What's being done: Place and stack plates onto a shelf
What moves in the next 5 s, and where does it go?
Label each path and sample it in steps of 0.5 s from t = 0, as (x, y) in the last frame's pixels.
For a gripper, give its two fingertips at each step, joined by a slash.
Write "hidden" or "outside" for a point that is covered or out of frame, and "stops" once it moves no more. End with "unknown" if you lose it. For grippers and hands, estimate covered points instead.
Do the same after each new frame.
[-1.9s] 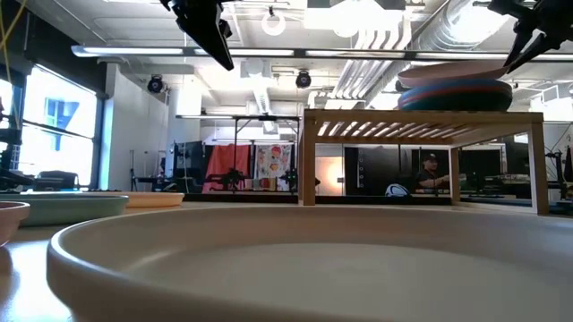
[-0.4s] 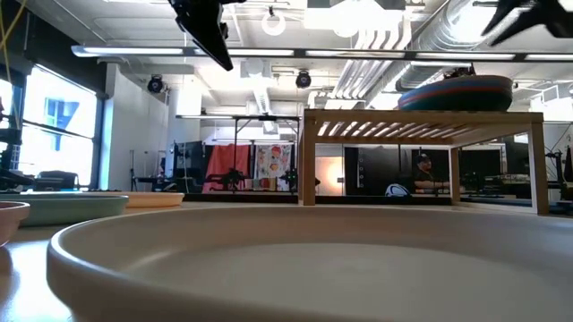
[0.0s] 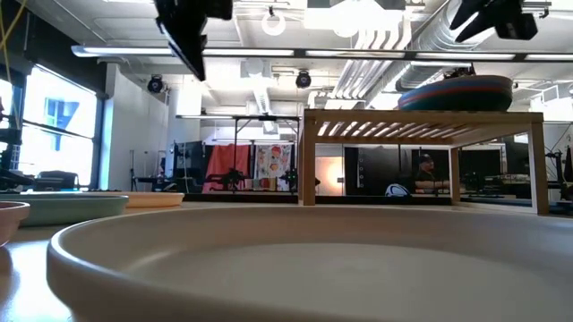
orange plate: (133, 199) (133, 199) (133, 199) (133, 199) (132, 199) (131, 199) (129, 199) (136, 193) (176, 153) (237, 98) (281, 72)
robot's left gripper: (204, 80)/(203, 76) (169, 128)/(171, 127) (154, 159)/(159, 160) (152, 176)/(158, 176) (148, 187)/(154, 187) (144, 196)/(150, 198) (143, 205)/(146, 206) (146, 200)/(146, 200) (180, 149)/(180, 150) (234, 89)/(234, 89) (267, 74)/(267, 74)
robot's right gripper: (451, 32)/(456, 41) (447, 53)/(450, 60) (427, 46)/(429, 54) (422, 47)/(423, 54) (421, 46)/(422, 53) (419, 44)/(420, 51) (418, 43)/(419, 50) (415, 45)/(417, 51) (412, 46)/(415, 52) (403, 48)/(408, 52) (383, 23)/(389, 27)

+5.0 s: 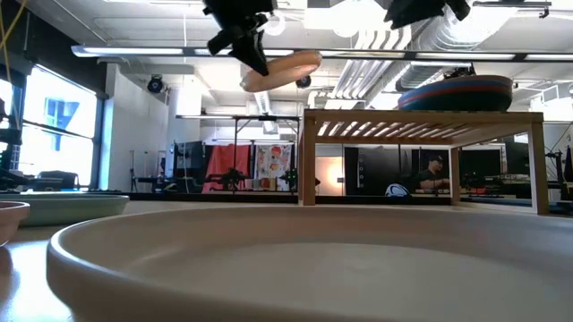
orange plate: (281, 72) (306, 79) (330, 84) (345, 84) (348, 88) (349, 92) (348, 94) (338, 85) (336, 80) stops
robot's left gripper: (267, 74)/(267, 74) (292, 61)/(292, 61) (302, 101)/(302, 101) (312, 99)/(311, 100) (312, 107)/(311, 108) (312, 109)/(311, 110) (311, 110)/(310, 110) (303, 99)/(302, 100) (302, 95)/(301, 95) (305, 92)/(305, 92) (305, 92)/(305, 92)
robot's right gripper: (383, 23)/(389, 27) (378, 7)/(383, 11) (376, 6)/(381, 11) (378, 9)/(382, 14) (378, 9)/(382, 14) (377, 7)/(381, 13) outside/(374, 3) (357, 7)/(362, 11) (354, 34)/(362, 39) (358, 59)/(367, 62) (362, 52)/(370, 55)

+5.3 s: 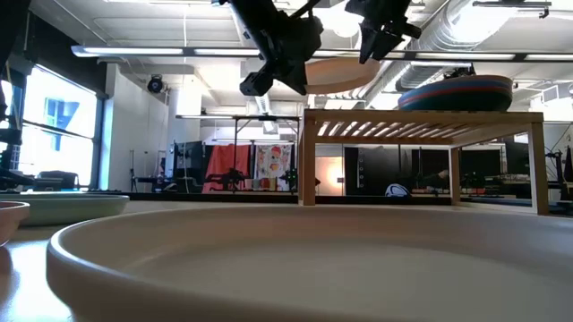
orange plate: (338, 76) (338, 76) (339, 76) (339, 77) (336, 60) (350, 85) (359, 101) (357, 102) stops
robot's left gripper: (306, 91)/(306, 92) (306, 91)/(306, 92) (306, 91)/(305, 93) (301, 90)/(299, 95) (293, 56)/(292, 60) (284, 61)/(284, 63) (267, 76)/(266, 78) (253, 87)/(252, 88) stops
robot's right gripper: (362, 64)/(371, 66) (367, 66)/(368, 66) (369, 66)/(369, 66) (370, 69)/(370, 69) (373, 72)/(373, 72) (374, 73)/(375, 73) (366, 79)/(366, 79) (359, 105)/(359, 105) (360, 119)/(360, 119) stops

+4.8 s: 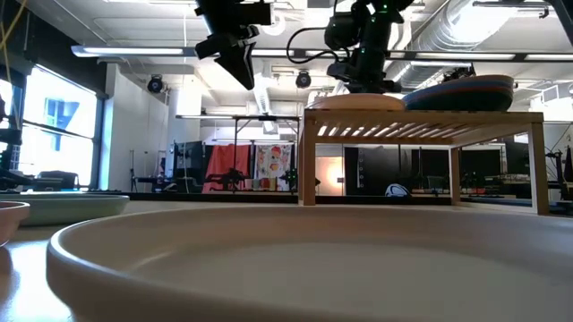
robot's left gripper: (253, 88)/(252, 89) (253, 87)/(252, 89) (253, 87)/(252, 89) (233, 95)/(232, 96) (165, 123)/(163, 123) (118, 146)/(116, 146) (126, 170)/(124, 170) (125, 177)/(119, 178) (124, 180)/(115, 180) (113, 199)/(103, 200) (106, 208)/(100, 208)
robot's right gripper: (358, 122)/(358, 122) (357, 123)/(357, 123) (354, 122)/(354, 122) (349, 97)/(349, 97) (364, 77)/(364, 77) (377, 46)/(377, 46) (398, 21)/(398, 21) stops

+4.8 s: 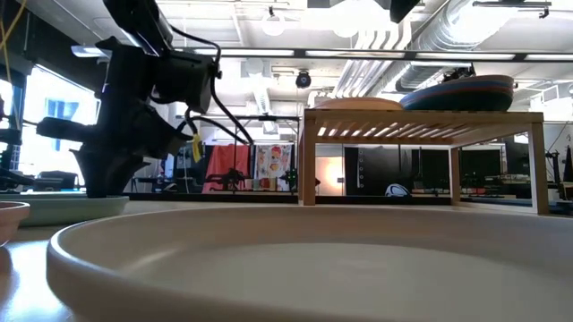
green plate: (47, 208) (52, 209) (82, 192) (132, 153) (171, 124) (196, 110) (220, 96) (235, 85) (251, 74) (254, 71) (261, 62)
robot's left gripper: (108, 207)/(98, 208) (103, 207)/(103, 207) (142, 174)/(142, 174) (170, 132)/(170, 132) (181, 100)/(181, 100) (185, 96)/(185, 96) (195, 92)/(195, 92) (218, 72)/(218, 72) (220, 67)/(220, 67) (219, 68)/(219, 68) (224, 66)/(224, 66)
robot's right gripper: (395, 22)/(395, 23) (395, 22)/(395, 22) (370, 41)/(370, 41) (362, 64)/(362, 64) (350, 69)/(350, 69) (323, 64)/(325, 67) (277, 32)/(281, 37) (268, 22)/(273, 24) (273, 5)/(278, 9) (284, 12)/(289, 16) (290, 21)/(294, 24)

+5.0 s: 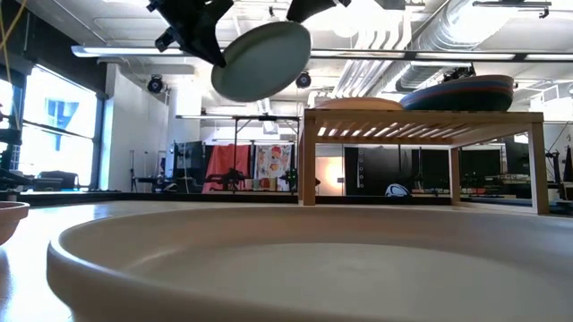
green plate: (261, 62) (269, 61) (273, 57) (274, 52) (288, 47) (313, 44) (326, 52) (333, 66) (339, 80) (344, 89) (349, 94)
robot's left gripper: (224, 66)/(224, 66) (232, 60)/(232, 60) (237, 54)/(237, 54) (238, 57)/(240, 56) (236, 49)/(240, 44) (219, 22)/(221, 17) (209, 33)/(211, 30) (201, 40)/(204, 40) (195, 46)/(198, 46) stops
robot's right gripper: (290, 21)/(294, 24) (301, 34)/(307, 38) (304, 37)/(305, 37) (309, 41)/(309, 41) (322, 49)/(322, 49) (340, 40)/(340, 40) (372, 47)/(372, 47) (362, 73)/(362, 73) (366, 92)/(366, 92) (372, 97)/(372, 97) (375, 100)/(375, 100)

